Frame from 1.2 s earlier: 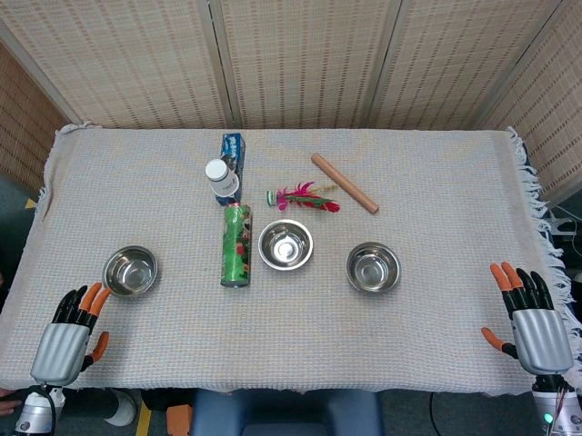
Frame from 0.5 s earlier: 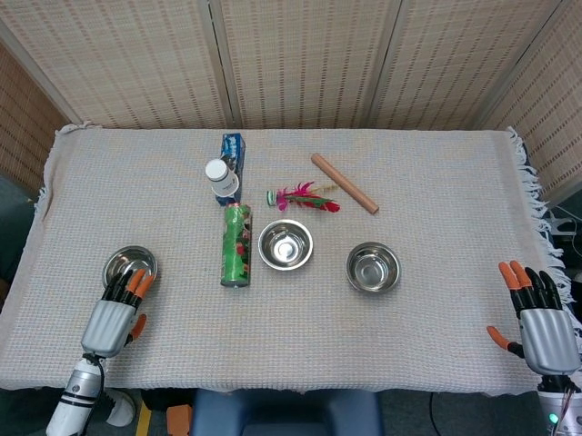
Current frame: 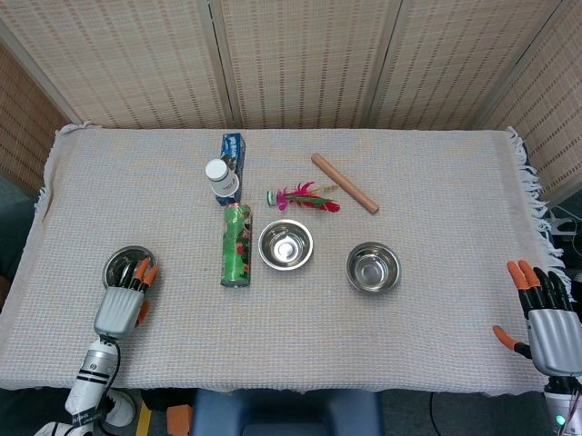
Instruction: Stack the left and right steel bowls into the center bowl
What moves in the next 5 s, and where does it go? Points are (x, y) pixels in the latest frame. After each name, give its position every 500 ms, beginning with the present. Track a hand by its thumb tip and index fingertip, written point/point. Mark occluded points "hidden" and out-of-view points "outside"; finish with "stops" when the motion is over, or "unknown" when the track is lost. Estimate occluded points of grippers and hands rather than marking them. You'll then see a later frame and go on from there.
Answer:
steel bowl: (130, 271) (138, 267) (150, 262) (215, 233) (260, 236) (282, 243) stops
steel bowl: (373, 267) (373, 267) (373, 267) (373, 267) (373, 267) (373, 267) (373, 267) (373, 267) (374, 265) (366, 256) (311, 243)
left robot hand: (147, 302)/(156, 267) (138, 294)/(144, 268) (138, 282)/(141, 270) (200, 254)/(203, 242) (246, 253)/(250, 242) (270, 262)/(283, 243) (243, 274)/(262, 244) (195, 276)/(209, 241) (156, 273)/(163, 235) (138, 269)/(142, 231) (122, 266)/(122, 227)
right robot hand: (495, 327)/(509, 263) (491, 330)/(504, 266) (488, 333)/(500, 268) (492, 332)/(506, 267) (500, 330)/(517, 264) (502, 330)/(521, 264) (475, 328)/(481, 264) (426, 315)/(421, 257) (382, 295)/(376, 246) (364, 272)/(358, 236) (313, 258)/(303, 225)

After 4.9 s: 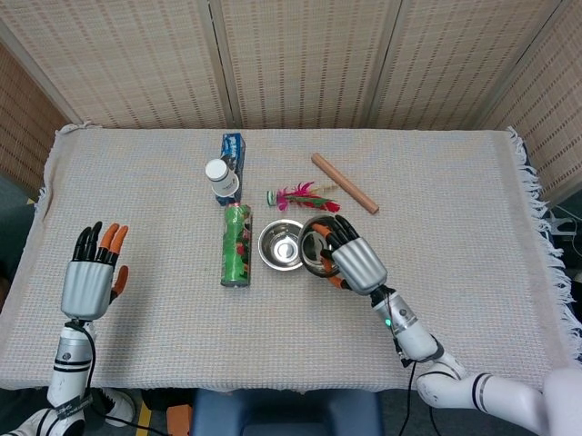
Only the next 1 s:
steel bowl: (323, 245) (287, 241) (287, 243)
left robot hand: (125, 266)/(126, 227) (111, 271)/(110, 230) (101, 283)/(97, 241)
right robot hand: (325, 261)/(314, 226) (302, 258)/(290, 222) (333, 275)/(311, 224)

